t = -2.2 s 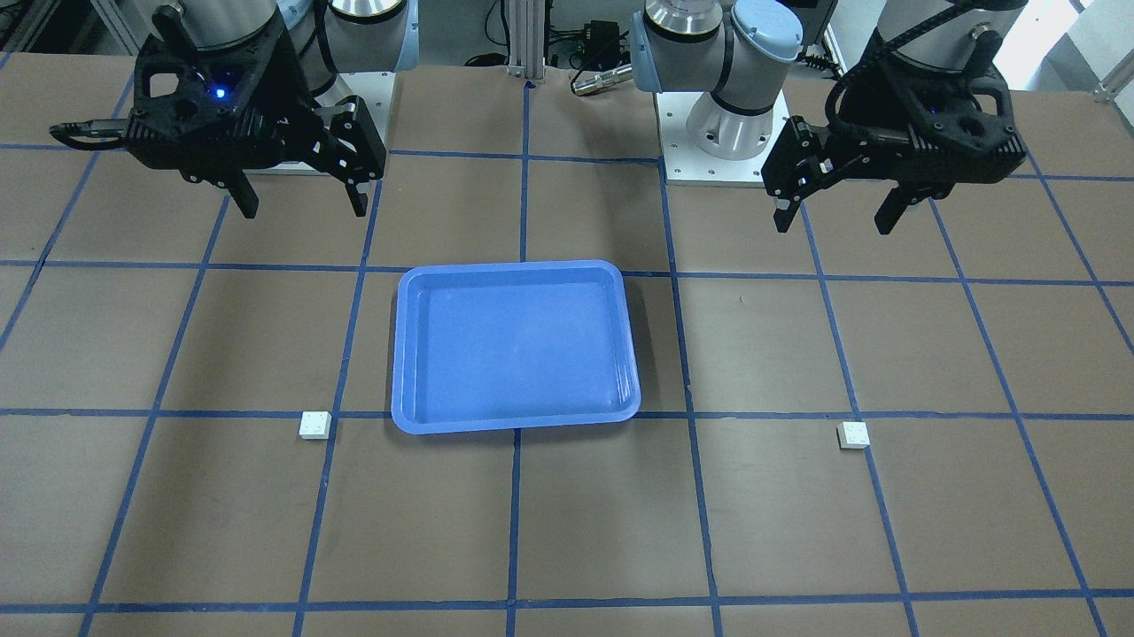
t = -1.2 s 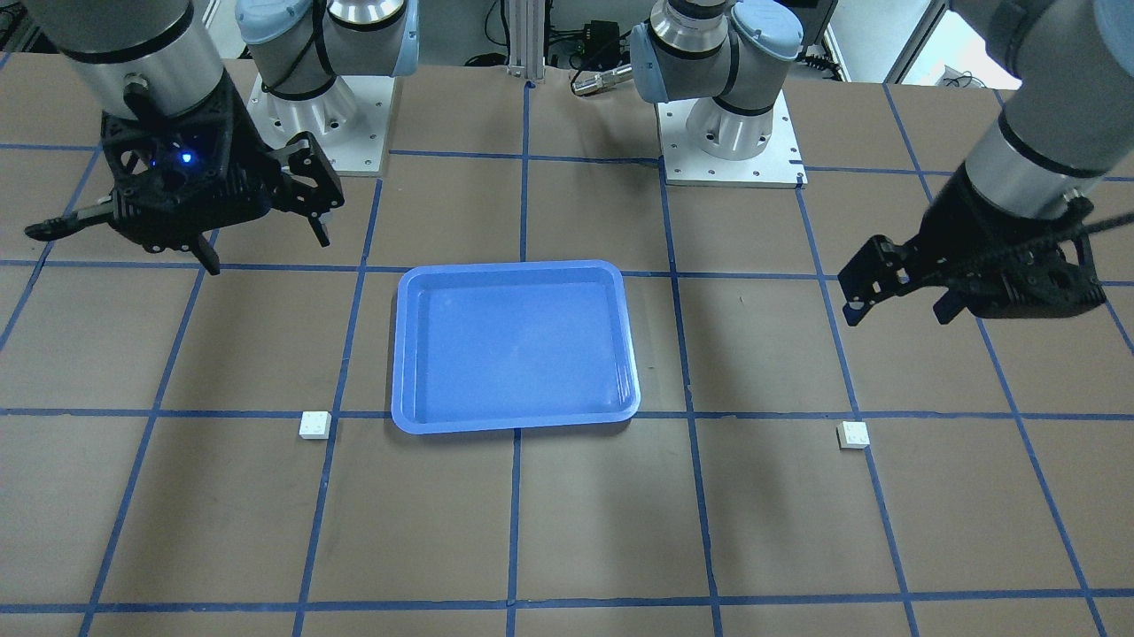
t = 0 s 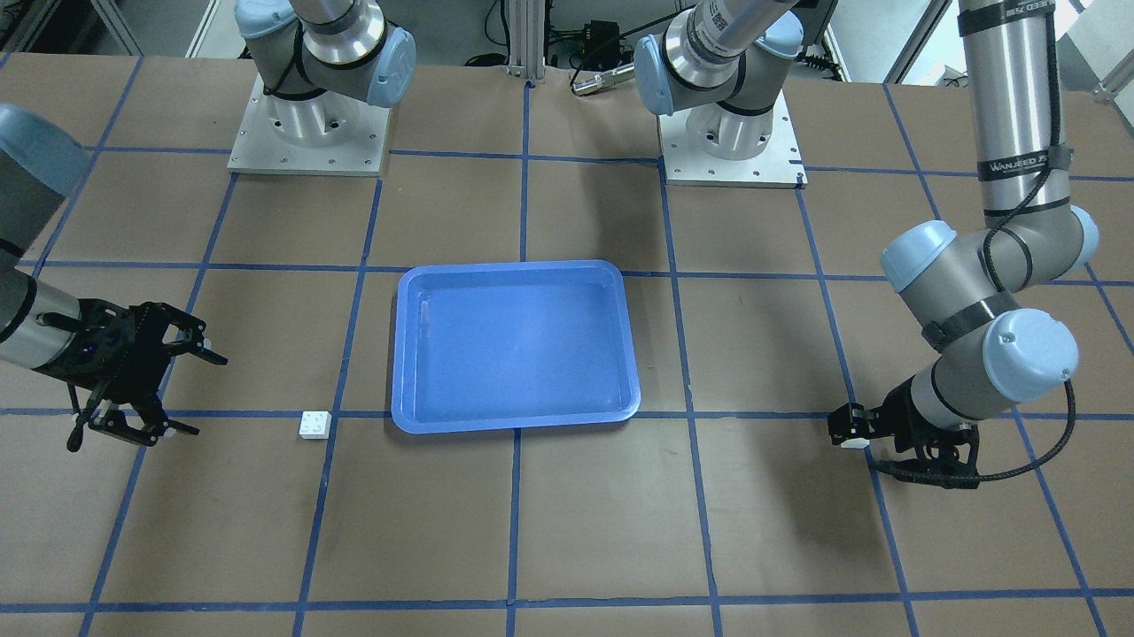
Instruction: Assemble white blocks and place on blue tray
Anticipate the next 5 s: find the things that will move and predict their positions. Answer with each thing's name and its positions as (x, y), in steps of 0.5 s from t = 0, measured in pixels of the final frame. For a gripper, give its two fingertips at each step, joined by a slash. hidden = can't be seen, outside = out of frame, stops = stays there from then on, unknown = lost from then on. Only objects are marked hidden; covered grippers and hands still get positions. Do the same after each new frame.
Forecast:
white block: (314, 425) (314, 425) (314, 425) (314, 425) (314, 425) (314, 425) (314, 425) (315, 421) (324, 410) (334, 399) (364, 376)
white block: (852, 434) (852, 434) (797, 423) (737, 412) (689, 403) hidden hidden hidden hidden hidden (517, 336)
robot's left gripper: (894, 445)/(834, 438) (868, 440)/(840, 436) (865, 440)/(842, 438) (798, 432)/(775, 430) (674, 401)/(651, 401) (561, 362)/(537, 363) (533, 349)/(510, 350) (528, 342)/(506, 343) (540, 338)/(492, 341) (573, 347)/(512, 346) (589, 351)/(546, 341)
robot's right gripper: (225, 367)/(197, 431) (272, 395)/(252, 459) (307, 395)/(296, 456) (300, 397)/(295, 454) (309, 393)/(301, 450) (301, 396)/(288, 453) (313, 391)/(303, 442) (318, 391)/(309, 437) (316, 404)/(311, 428) (322, 393)/(318, 418) (362, 363)/(361, 387)

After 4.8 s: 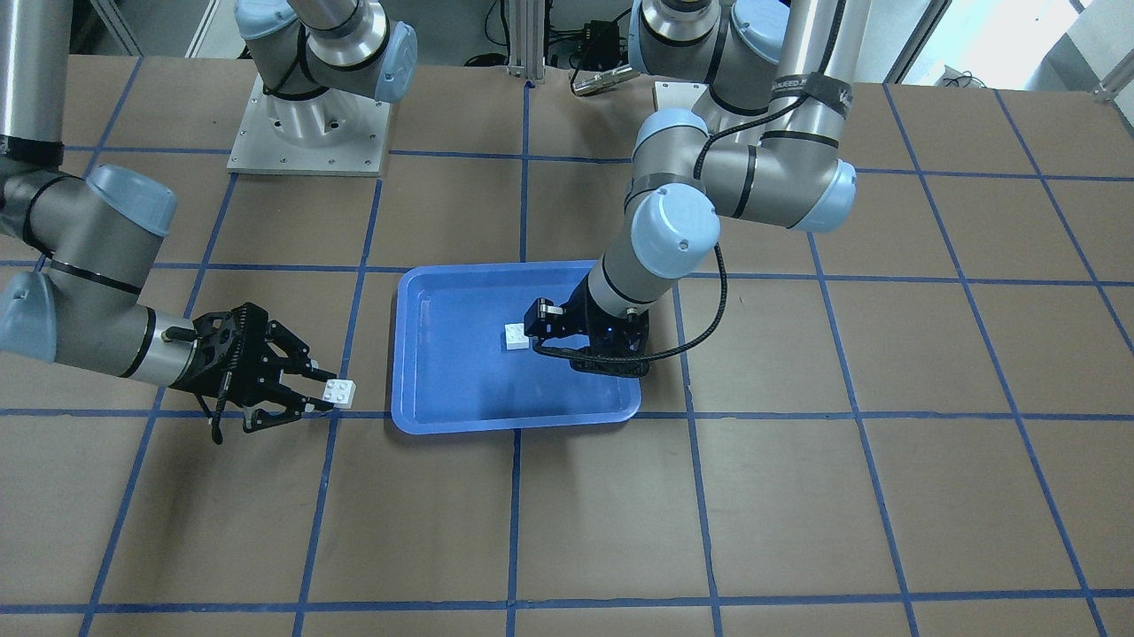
white block: (338, 393) (391, 359) (443, 326) (466, 330) (482, 341) (492, 347) (491, 344) (492, 339) stops
robot's left gripper: (590, 350)/(534, 343) (572, 348)/(547, 341) (544, 340)/(543, 340) stops
robot's right gripper: (337, 380)/(334, 405) (398, 337)/(399, 360) (442, 310)/(444, 332) (469, 325)/(471, 346) (487, 338)/(489, 359) (487, 337)/(489, 359) (485, 333)/(487, 354) (487, 323)/(488, 344) stops

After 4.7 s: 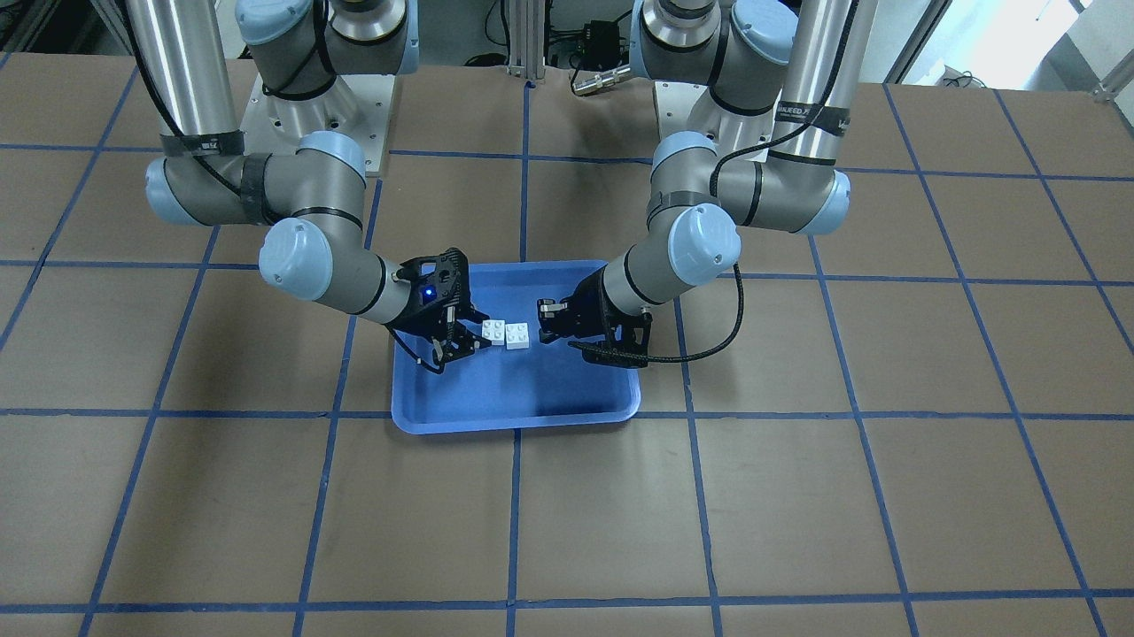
robot's left gripper: (541, 338)/(541, 338) (540, 338)/(540, 338) (533, 335)/(533, 335) (532, 335)/(532, 335) (532, 335)/(532, 335) (532, 335)/(532, 335) (532, 335)/(532, 335) (534, 336)/(534, 336) (532, 337)/(532, 337) (533, 339)/(532, 339) (558, 369)/(558, 369)
robot's right gripper: (488, 322)/(489, 343) (488, 322)/(490, 344) (488, 323)/(490, 344) (489, 324)/(490, 345) (490, 324)/(491, 345) (492, 309)/(495, 355) (479, 308)/(467, 366) (448, 295)/(416, 353) (402, 264)/(342, 314) (359, 242)/(274, 272) (317, 243)/(219, 246)

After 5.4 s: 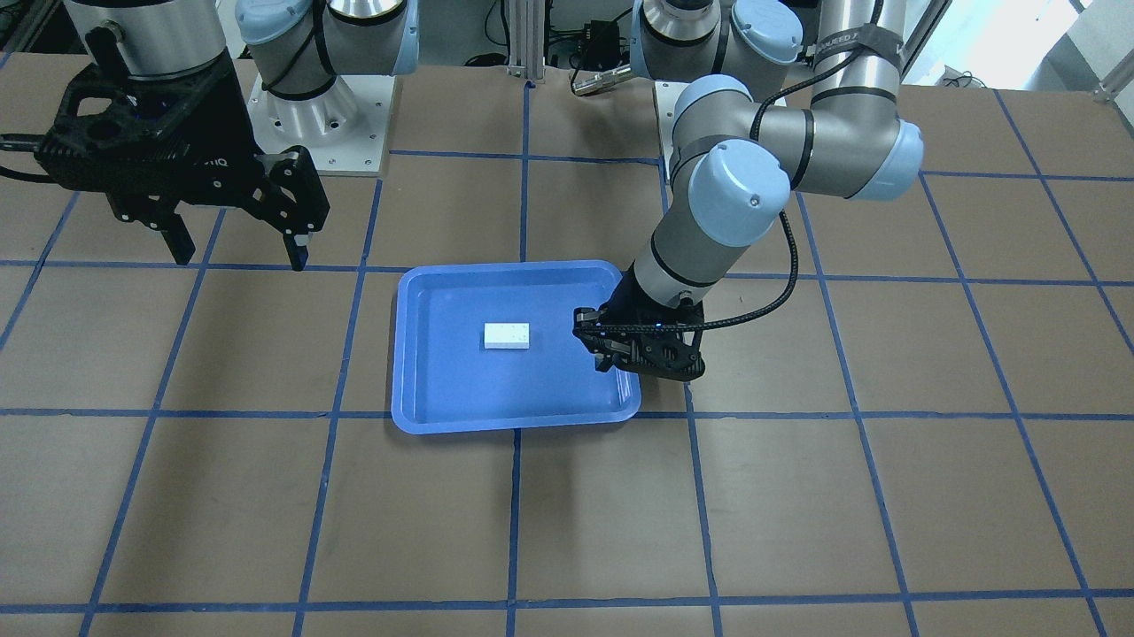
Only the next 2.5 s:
robot's left gripper: (598, 367)/(597, 367) (674, 334)/(665, 333) (767, 294)/(735, 289) (793, 234)/(711, 219) (791, 224)/(705, 208) (846, 215)/(759, 206)

